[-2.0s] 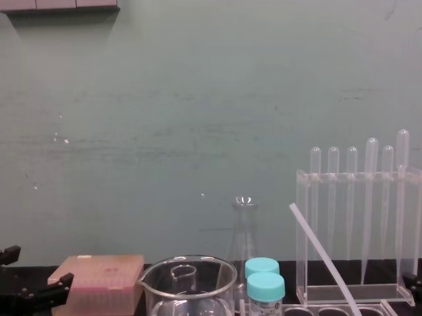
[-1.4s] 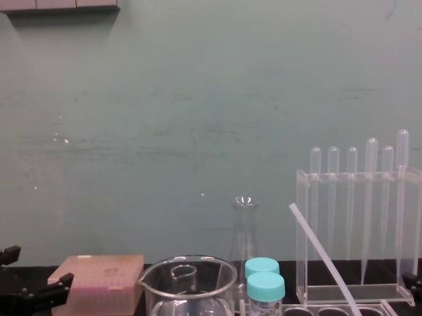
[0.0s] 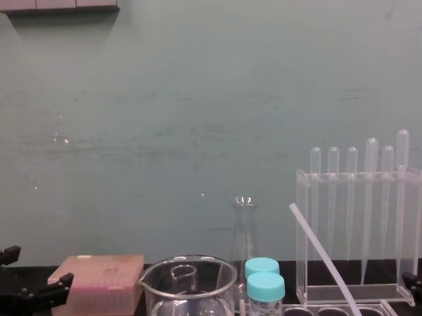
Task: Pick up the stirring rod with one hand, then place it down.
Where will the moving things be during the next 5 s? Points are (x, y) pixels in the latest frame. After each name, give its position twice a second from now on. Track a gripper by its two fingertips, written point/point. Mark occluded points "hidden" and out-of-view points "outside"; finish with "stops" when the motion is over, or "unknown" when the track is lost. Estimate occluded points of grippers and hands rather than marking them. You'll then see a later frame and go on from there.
right black gripper: (405, 278)/(421, 251) (405, 278)/(421, 251) (405, 278)/(421, 251) (405, 262)/(421, 232) (395, 220)/(420, 182) (343, 184)/(397, 141) (296, 209)/(342, 174) (283, 241)/(323, 212) (282, 249)/(321, 221) (286, 247)/(319, 224) (293, 243)/(316, 227)

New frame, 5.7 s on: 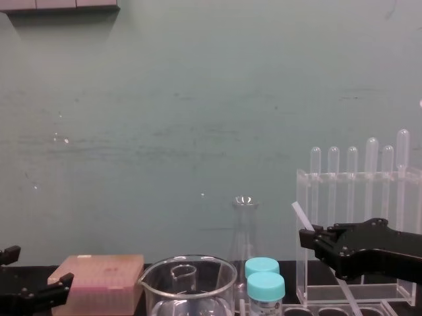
white stirring rod: (340, 280) (337, 229) (349, 185) (361, 178) (364, 183) (368, 189) stops
right black gripper: (303, 238)/(312, 232) (306, 180)/(317, 176) (325, 133)/(336, 128) (338, 126)/(350, 121) (341, 131)/(353, 126) (344, 137)/(357, 132) stops

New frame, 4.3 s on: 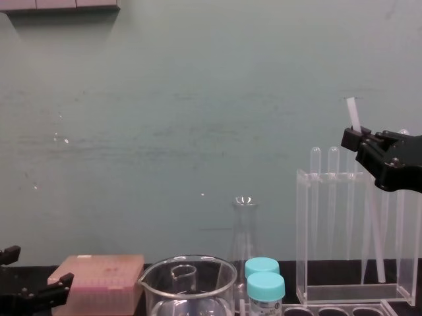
white stirring rod: (369, 190) (369, 190) (369, 190) (369, 190) (366, 193) (355, 211) (342, 247) (338, 272) (339, 275) (339, 280) (338, 280)
right black gripper: (345, 138)/(357, 133) (345, 138)/(357, 133) (345, 138)/(357, 133) (345, 138)/(357, 133) (341, 140)/(354, 136) (329, 159)/(340, 154) (312, 199)/(322, 193) (303, 226)/(313, 220) (303, 228)/(313, 221) (291, 233)/(312, 213) (286, 231)/(318, 201)

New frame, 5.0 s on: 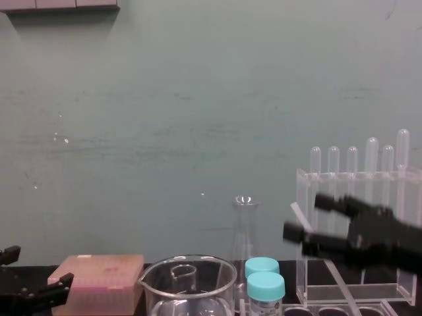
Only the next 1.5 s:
right black gripper: (286, 231)/(318, 201) (330, 142)/(374, 116) (375, 225)/(421, 198) (376, 251)/(421, 224)

